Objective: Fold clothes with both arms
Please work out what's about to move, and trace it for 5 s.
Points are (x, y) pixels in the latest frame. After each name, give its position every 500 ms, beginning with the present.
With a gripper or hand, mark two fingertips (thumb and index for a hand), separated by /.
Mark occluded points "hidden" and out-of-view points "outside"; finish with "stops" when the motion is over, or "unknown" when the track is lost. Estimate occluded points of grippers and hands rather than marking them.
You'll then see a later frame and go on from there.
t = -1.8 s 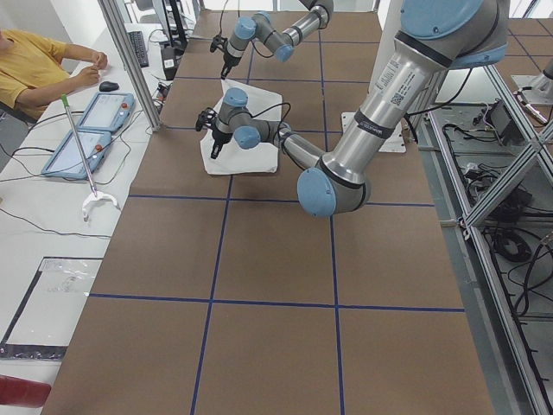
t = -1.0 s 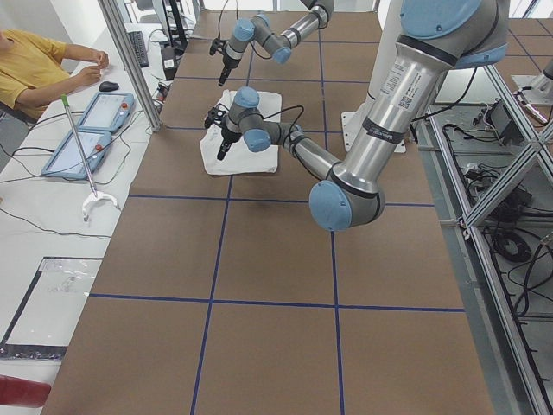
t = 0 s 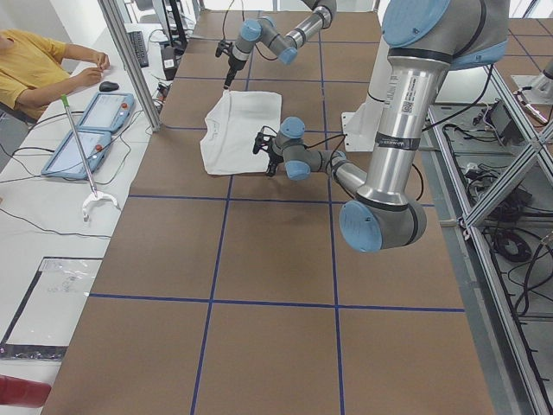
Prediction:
white garment: (242, 132) (242, 132) (236, 142) (230, 152) (222, 158) (215, 163) (213, 164) (213, 164) (213, 164) (213, 164) (221, 156)
hand on the left: (98, 68)/(103, 73) (98, 67)/(103, 72) (97, 67)/(101, 71) (94, 64)/(98, 68) (85, 56)/(89, 60) (75, 49)/(80, 52) (77, 49)/(82, 52) (84, 53)/(89, 55) (90, 59)/(95, 61) (95, 67)/(99, 70) (95, 67)/(99, 71)
hand on the right: (100, 62)/(103, 70) (100, 61)/(103, 69) (100, 61)/(102, 69) (92, 58)/(93, 65) (61, 43)/(58, 44) (29, 28)/(23, 24) (41, 30)/(38, 26) (70, 39)/(74, 36) (90, 50)/(95, 50) (99, 62)/(103, 66) (99, 63)/(103, 69)
robot's left gripper: (267, 175)/(271, 160) (272, 167)/(272, 166) (259, 173)/(259, 172) (199, 191)/(199, 191) (166, 189)/(167, 188) (170, 187)/(179, 174) (174, 189)/(185, 174) stops
robot's right gripper: (226, 89)/(231, 77) (227, 89)/(231, 78) (228, 91)/(232, 79) (231, 93)/(235, 82) (234, 97)/(238, 86) (223, 110)/(229, 100) (214, 129)/(219, 120) (215, 133)/(218, 126) (216, 133)/(218, 127) (217, 128)/(217, 127) (240, 112)/(241, 111)

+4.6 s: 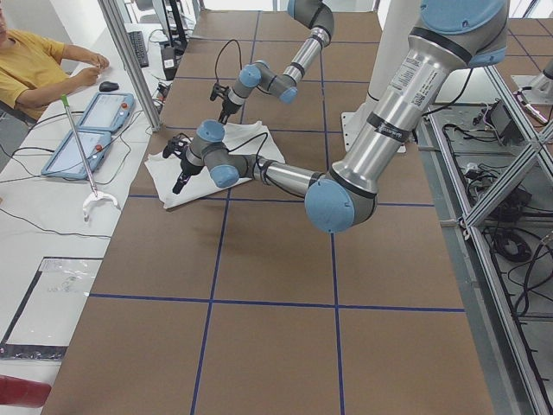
white garment: (213, 164) (223, 154) (232, 143) (240, 135) stops
hand on the left: (96, 68)/(100, 72) (94, 67)/(99, 71) (93, 65)/(97, 69) (92, 64)/(96, 68) (93, 65)/(97, 69) (94, 66)/(99, 69) (95, 67)/(100, 70) (95, 67)/(100, 70) (95, 67)/(100, 70) (92, 66)/(97, 68) (62, 52)/(65, 51)
robot's left gripper: (176, 192)/(186, 176) (177, 190)/(187, 175) (177, 189)/(188, 173) (177, 188)/(188, 172) (178, 188)/(188, 172) (178, 188)/(189, 172) (179, 188)/(189, 172) (179, 187)/(189, 172) (180, 186)/(190, 170) (182, 183)/(192, 167) (206, 170)/(214, 152)
robot's right gripper: (218, 126)/(218, 125) (246, 109)/(246, 108) (260, 106)/(260, 104) (251, 114)/(252, 102) (254, 120)/(255, 106) (261, 123)/(261, 109) (262, 123)/(262, 109) (263, 121)/(263, 106) (269, 111)/(268, 96) (273, 100)/(271, 84) (274, 96)/(273, 84)

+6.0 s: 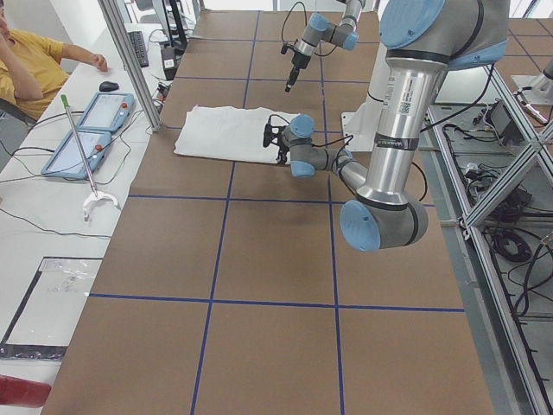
hand on the left: (3, 24)/(1, 18) (4, 25)/(1, 19) (4, 25)/(1, 19) (4, 25)/(1, 20) (5, 25)/(1, 20) (5, 25)/(2, 20) (5, 25)/(2, 20) (5, 25)/(2, 20) (32, 36)/(31, 34) (87, 60)/(92, 62) (98, 66)/(104, 68)
robot's left gripper: (278, 159)/(280, 140) (280, 161)/(282, 144) (285, 162)/(287, 145) (287, 163)/(289, 146) (288, 166)/(290, 149) (288, 165)/(290, 150) (288, 157)/(288, 155) stops
robot's right gripper: (286, 92)/(287, 86) (286, 92)/(288, 86) (286, 92)/(287, 86) (286, 92)/(287, 86) (286, 92)/(287, 86) (286, 92)/(287, 87) (286, 92)/(288, 87) (289, 96)/(293, 91) (296, 110)/(305, 104) (295, 120)/(304, 114) (294, 124)/(303, 119)

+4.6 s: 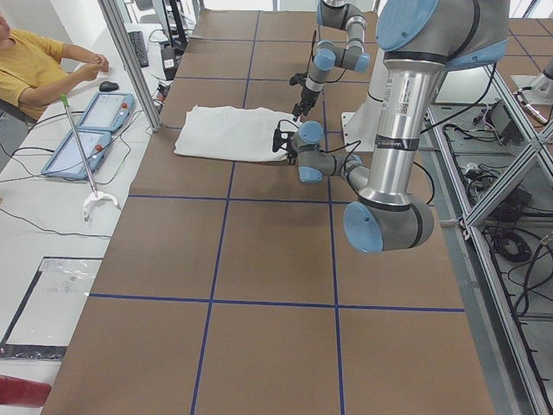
white garment: (239, 135) (239, 135) (239, 135) (239, 135) (239, 135) (239, 135) (242, 133) (245, 132) (249, 131) (256, 131) (251, 132)
robot's left gripper: (287, 154)/(287, 154) (287, 153)/(287, 153) (287, 153)/(287, 153) (287, 153)/(287, 153) (287, 153)/(287, 152) (287, 152)/(287, 151) (287, 150)/(287, 150) (289, 142)/(289, 141) (301, 119)/(301, 119) (298, 107)/(298, 106) (262, 110)/(262, 110)
robot's right gripper: (295, 121)/(304, 115) (293, 124)/(303, 119) (292, 124)/(301, 120) (292, 125)/(300, 121) (293, 125)/(298, 122) (294, 125)/(297, 123) (294, 124)/(294, 124) (293, 111)/(294, 111) (308, 95)/(308, 95) (302, 86)/(303, 86) (275, 82)/(275, 82)

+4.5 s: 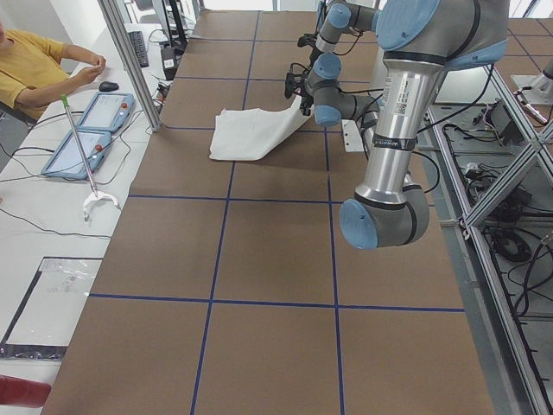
white garment: (257, 131) (252, 132) (247, 133) (245, 133) (245, 134) (245, 134) (245, 134) (245, 134) (238, 130) (226, 123) (226, 123)
robot's left gripper: (301, 108)/(301, 107) (266, 109)/(266, 108) (231, 124)/(231, 124) (219, 143)/(219, 142) (218, 146)/(219, 144) (209, 154)/(215, 141) (208, 157)/(217, 141) (208, 157)/(217, 141) (208, 157)/(217, 141) (208, 156)/(217, 140) (212, 153)/(221, 137)
robot's right gripper: (305, 87)/(305, 87) (278, 82)/(278, 82) (246, 95)/(247, 94) (231, 107)/(231, 106) (230, 108)/(231, 107) (225, 111)/(233, 104) (231, 119)/(241, 110) (242, 129)/(250, 117) (232, 122)/(238, 109) (215, 112)/(221, 99) (211, 109)/(217, 97)

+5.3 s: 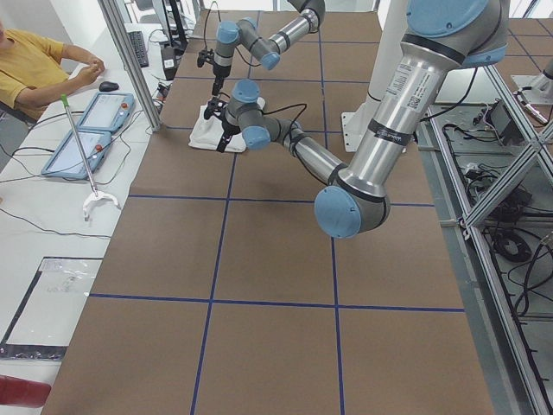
robot's left gripper: (220, 151)/(229, 134) (238, 150)/(249, 134) (226, 189)/(244, 175) (234, 255)/(253, 233) (254, 298)/(264, 268) (261, 297)/(271, 267) (261, 297)/(270, 266) (262, 297)/(271, 267) (264, 300)/(273, 269) (268, 303)/(276, 271) (269, 304)/(277, 273)
robot's right gripper: (215, 100)/(220, 88) (230, 62)/(231, 50) (249, 25)/(247, 15) (274, 8)/outside (289, 7)/outside stops

